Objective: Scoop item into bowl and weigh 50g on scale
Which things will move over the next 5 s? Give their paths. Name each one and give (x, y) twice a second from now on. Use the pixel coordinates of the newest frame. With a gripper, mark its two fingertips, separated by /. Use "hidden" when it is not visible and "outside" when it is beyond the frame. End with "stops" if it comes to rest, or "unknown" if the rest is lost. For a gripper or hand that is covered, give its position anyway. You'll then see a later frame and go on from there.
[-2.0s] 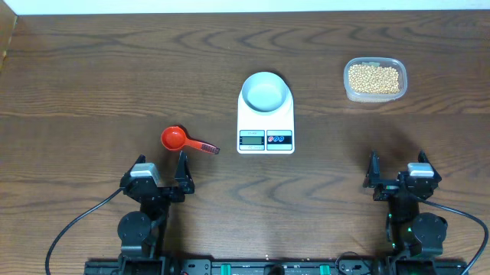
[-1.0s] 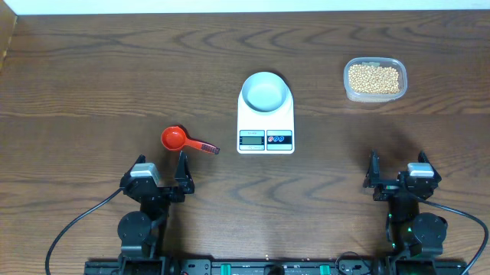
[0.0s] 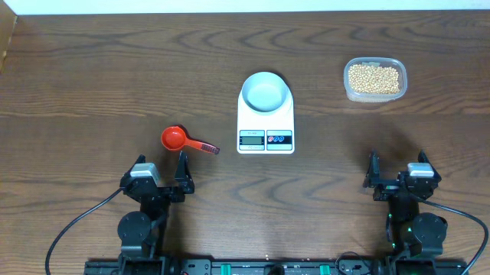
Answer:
robot's left gripper: (145, 156)/(183, 154) (145, 156)/(183, 154) (130, 145)/(172, 144) (109, 140)/(154, 132) (109, 117)/(154, 106) (128, 130)/(168, 117) (146, 138)/(183, 127) (155, 145)/(189, 132) (153, 152)/(178, 127) (156, 155)/(177, 127) (159, 156)/(177, 130)

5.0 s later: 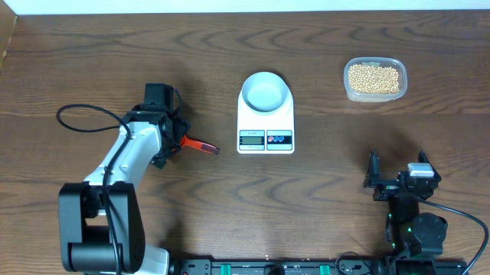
red measuring scoop: (185, 141) (185, 141) (185, 140) (185, 140) (185, 139) (185, 140) (185, 138) (180, 109) (177, 97) stops
robot's left gripper: (159, 156)/(177, 130) (163, 155)/(176, 135) (165, 154)/(175, 139) (168, 150)/(173, 142) (170, 147)/(171, 145) (170, 146)/(171, 145) (170, 145)/(170, 144) (159, 112)/(160, 111) (157, 102)/(157, 101) stops
robot's right gripper: (373, 152)/(417, 153) (373, 152)/(417, 153) (373, 152)/(417, 153) (373, 152)/(417, 153) (373, 152)/(417, 153) (373, 152)/(417, 153) (373, 152)/(417, 153) (373, 152)/(417, 153) (373, 152)/(417, 153) (376, 149)/(421, 151) (367, 144)/(413, 139)

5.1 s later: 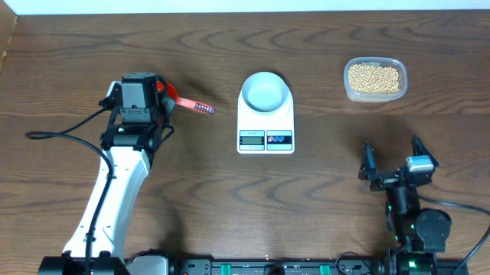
red measuring scoop: (178, 99) (182, 98) (187, 98) (214, 91) (241, 90) (254, 93) (264, 98) (270, 100) (271, 101) (271, 101) (274, 98)
robot's left gripper: (157, 104)/(158, 103) (157, 107)/(158, 106) (168, 106)/(169, 105) (198, 95)/(199, 94) (226, 91)/(226, 91) (245, 93)/(246, 93) (254, 97)/(254, 96) (256, 98)/(257, 97) stops
robot's right gripper: (365, 141)/(410, 136) (348, 120)/(385, 111) (328, 107)/(348, 101) (323, 104)/(339, 101) (293, 114)/(310, 107) (282, 120)/(294, 113) (282, 119)/(288, 115) (282, 117)/(287, 114) (283, 116)/(285, 115) stops

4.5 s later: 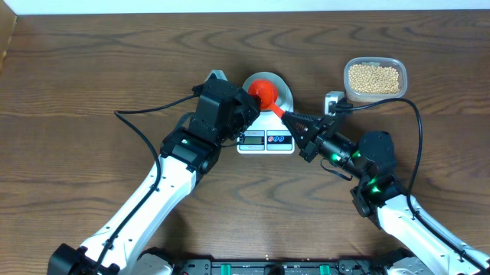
red measuring scoop: (271, 101) (274, 98) (278, 95) (300, 75) (318, 44) (328, 25) stops
robot's left gripper: (257, 99)/(258, 98) (257, 99)/(258, 98) (254, 102)/(261, 95) (247, 105)/(265, 94) (235, 117)/(250, 109) (239, 122)/(240, 122) (264, 144)/(265, 145) (270, 137)/(271, 137) stops
robot's right gripper: (284, 117)/(284, 116) (284, 117)/(284, 117) (291, 110)/(291, 110) (306, 93)/(306, 93) (328, 59)/(328, 59) (334, 47)/(334, 47) stops

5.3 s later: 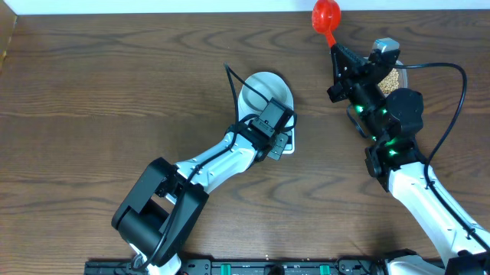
red measuring scoop: (329, 25) (329, 25) (329, 25) (329, 25) (328, 27) (335, 26) (354, 12) (333, 27) (310, 60) (312, 60) (314, 58)
robot's left gripper: (271, 137)/(272, 137) (269, 136)/(270, 137) (271, 138)/(272, 138) (271, 138)/(272, 139) (272, 138)/(273, 138) (271, 139)/(272, 140) (272, 131)/(273, 132) (262, 122)/(263, 123) (244, 109)/(246, 110) (240, 107)/(250, 111) (227, 105)/(262, 116)
robot's right gripper: (334, 48)/(334, 48) (334, 48)/(334, 48) (334, 48)/(334, 48) (334, 48)/(334, 48) (334, 49)/(334, 49) (337, 48)/(337, 48) (355, 35)/(355, 35) (336, 45)/(336, 45) (317, 72)/(317, 72) stops

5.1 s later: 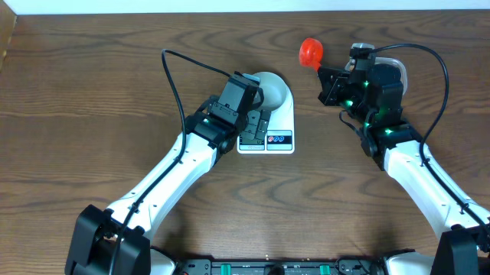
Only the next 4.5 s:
red measuring scoop: (315, 58) (315, 58) (315, 57) (310, 72) (312, 76) (312, 76) (313, 76) (315, 76) stops
robot's left gripper: (226, 106)/(262, 117) (215, 106)/(247, 123) (196, 94)/(226, 121) (197, 85)/(228, 113) (198, 86)/(229, 114) (200, 86)/(230, 113) (201, 86)/(230, 114) (202, 102)/(227, 134) (193, 99)/(218, 132) (193, 99)/(218, 132)
robot's right gripper: (321, 70)/(321, 70) (321, 69)/(321, 69) (321, 69)/(321, 69) (318, 81)/(318, 81) (322, 84)/(322, 84) (322, 85)/(322, 85) (326, 84)/(326, 84) (326, 84)/(326, 84) (330, 91)/(330, 91) (333, 90)/(333, 90)

